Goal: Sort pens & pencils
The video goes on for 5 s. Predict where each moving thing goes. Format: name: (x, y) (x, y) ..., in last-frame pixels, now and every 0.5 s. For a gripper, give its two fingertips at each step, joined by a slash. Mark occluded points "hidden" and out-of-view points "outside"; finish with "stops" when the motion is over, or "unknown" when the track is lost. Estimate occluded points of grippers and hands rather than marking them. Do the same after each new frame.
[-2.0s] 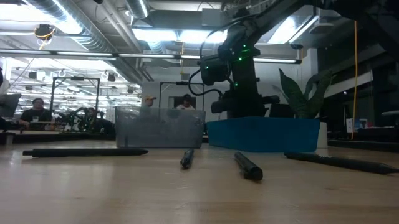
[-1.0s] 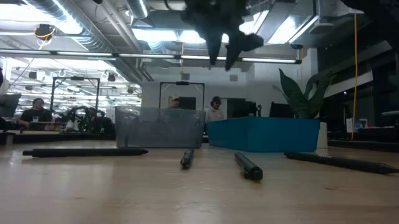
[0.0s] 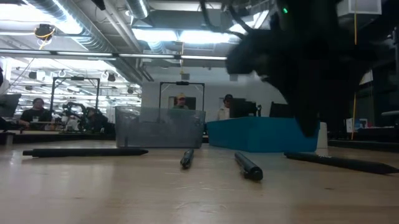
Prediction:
black pen: (340, 162) (340, 162) (340, 162) (335, 162) (335, 162) (318, 130) (277, 64) (240, 44) (207, 63) (195, 55) (193, 31)
robot's left gripper: (104, 10)/(103, 8) (105, 10)/(103, 9) (105, 10)/(103, 9) (105, 10)/(103, 9) (105, 10)/(103, 9) (105, 10)/(103, 9) (105, 10)/(103, 9) (105, 10)/(103, 9) (105, 10)/(103, 9) (122, 0)/outside (148, 19)/(148, 15)
robot's right gripper: (314, 133)/(336, 129) (321, 167)/(345, 161) (324, 171)/(341, 165) (335, 175)/(338, 174) (337, 172)/(338, 172) (321, 141)/(323, 141) (279, 46)/(281, 46) (223, 48)/(225, 48) (204, 65)/(205, 65) (191, 58)/(192, 59) (192, 35)/(193, 35)

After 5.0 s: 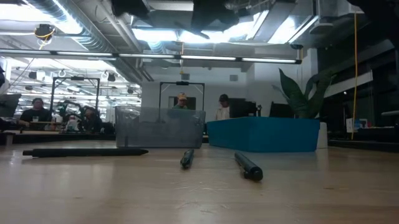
black pen: (193, 31) (189, 30) (186, 28) (179, 23) (177, 22) (175, 21) (175, 21) (174, 25) (171, 33) (165, 47) (159, 64)
robot's left gripper: (148, 19)/(148, 15) (168, 38)/(168, 32) (170, 27)/(170, 20) (172, 23)/(172, 15) (174, 16)/(173, 8) (174, 16)/(173, 9) (174, 15)/(174, 13) (174, 14)/(174, 12) (173, 18)/(173, 16) (155, 55)/(156, 54) (138, 71)/(138, 71)
robot's right gripper: (192, 35)/(193, 35) (192, 34)/(192, 34) (186, 33)/(187, 34) (179, 28)/(179, 28) (177, 26)/(178, 27) (175, 25)/(175, 25) (174, 24)/(174, 25) (173, 23)/(175, 25) (172, 22)/(177, 27) (201, 41)/(205, 43) (202, 44)/(207, 46)

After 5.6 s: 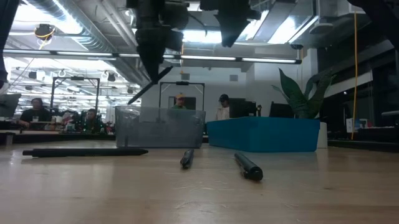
black pen: (150, 85) (147, 95) (151, 105) (159, 117) (158, 133) (157, 143) stops
robot's left gripper: (155, 83)/(155, 82) (151, 93)/(151, 93) (155, 104)/(154, 104) (166, 114)/(166, 114) (169, 116)/(168, 115) (163, 107)/(162, 106) (150, 67)/(148, 64) (121, 102)/(119, 98) (100, 119)/(99, 117) (103, 139)/(102, 137) (98, 155)/(97, 156)
robot's right gripper: (224, 50)/(227, 51) (231, 53)/(235, 53) (247, 20)/(251, 20) (246, 11)/(250, 12) (246, 11)/(250, 12) (248, 14)/(252, 14) (252, 19)/(256, 19) (249, 20)/(252, 21) (247, 19)/(251, 20) (245, 17)/(249, 18) (244, 17)/(248, 18)

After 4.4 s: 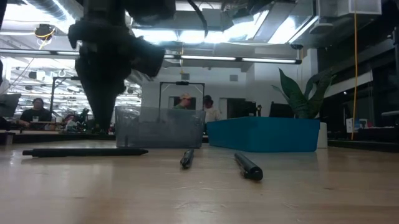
black click pen: (85, 152) (83, 153) (82, 153) (85, 153) (86, 149) (97, 123) (117, 74) (140, 61) (157, 84) (163, 106) (164, 118)
robot's left gripper: (104, 130)/(103, 128) (98, 155)/(96, 155) (98, 155)/(97, 156) (97, 156)/(96, 156) (96, 155)/(96, 155) (103, 130)/(103, 130) (120, 72)/(120, 71) (140, 62)/(140, 61) (162, 82)/(163, 82) (166, 110)/(166, 110) (166, 118)/(167, 119)

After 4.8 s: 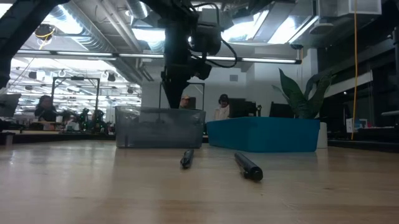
black click pen: (168, 113) (154, 130) (156, 141) stops
glossy dark pen: (187, 159) (187, 159) (187, 159) (187, 159) (187, 159) (187, 159) (187, 159) (187, 159) (187, 159) (187, 159) (177, 158)
robot's left gripper: (174, 112)/(174, 112) (155, 130)/(155, 131) (158, 125)/(159, 125) (150, 89)/(151, 87) (173, 70)/(170, 65) (186, 84)/(193, 78) (198, 103)/(207, 98) (193, 111)/(204, 106) (188, 134)/(201, 130) (186, 143)/(199, 140) (193, 157)/(200, 155)
robot's right gripper: (247, 17)/(250, 18) (248, 18)/(251, 18) (248, 18)/(252, 19) (249, 19)/(253, 19) (246, 19)/(250, 20) (244, 17)/(248, 18) (241, 9)/(244, 10) (243, 12)/(246, 13) (241, 11)/(243, 12) (238, 9)/(241, 10) (238, 9)/(241, 10)

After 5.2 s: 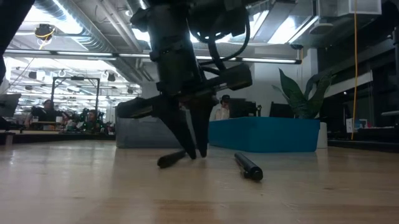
glossy dark pen: (173, 158) (171, 158) (171, 158) (171, 158) (171, 158) (170, 158) (162, 151) (159, 110) (160, 78) (171, 74) (162, 125)
robot's left gripper: (194, 159)/(201, 158) (195, 126)/(202, 125) (169, 130)/(182, 130) (170, 139)/(185, 138) (167, 161)/(182, 161) (172, 163)/(177, 163) (166, 156)/(171, 157) (163, 117)/(168, 117) (160, 76)/(164, 76) (174, 78)/(176, 79) (149, 78)/(151, 79)

